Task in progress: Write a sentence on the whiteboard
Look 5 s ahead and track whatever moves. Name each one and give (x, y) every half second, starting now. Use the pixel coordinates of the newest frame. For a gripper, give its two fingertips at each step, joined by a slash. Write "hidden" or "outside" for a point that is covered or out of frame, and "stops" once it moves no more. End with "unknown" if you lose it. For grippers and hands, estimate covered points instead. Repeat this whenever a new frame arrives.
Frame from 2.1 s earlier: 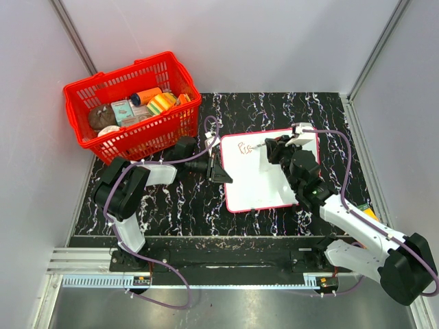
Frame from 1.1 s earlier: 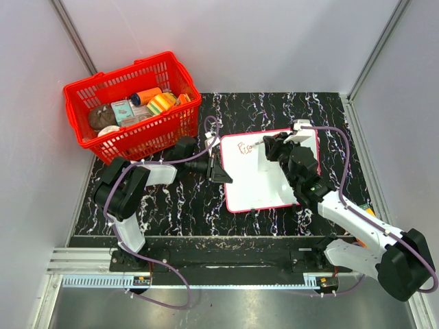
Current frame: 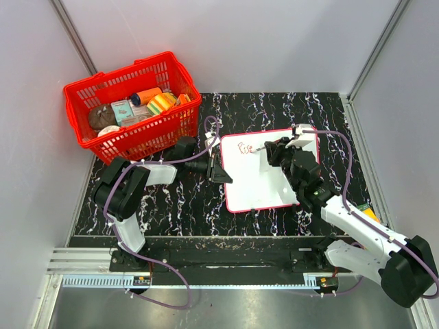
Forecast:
marker pen: (268, 146) (270, 144) (277, 142) (283, 141) (287, 142) (283, 147) (282, 147) (283, 143) (287, 139) stops
robot's right gripper: (268, 142)/(270, 142) (271, 140)/(273, 140) (276, 136)/(278, 136) (282, 137)/(284, 137) (289, 136)/(291, 137) (284, 142)/(286, 142) (282, 143)/(284, 143) (284, 138)/(286, 138) (287, 135)/(290, 136) (285, 134)/(287, 134) (284, 137)/(286, 137)

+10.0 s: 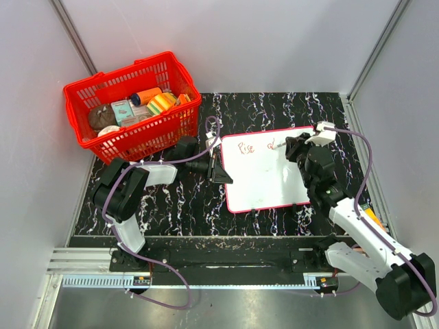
marker pen: (288, 143) (290, 141) (292, 141) (290, 142) (292, 142) (299, 141) stops
robot's right gripper: (290, 138)/(292, 138) (293, 135)/(295, 135) (293, 136)/(295, 136) (292, 139)/(294, 140) (289, 137)/(291, 137) (301, 137)/(303, 137) stops

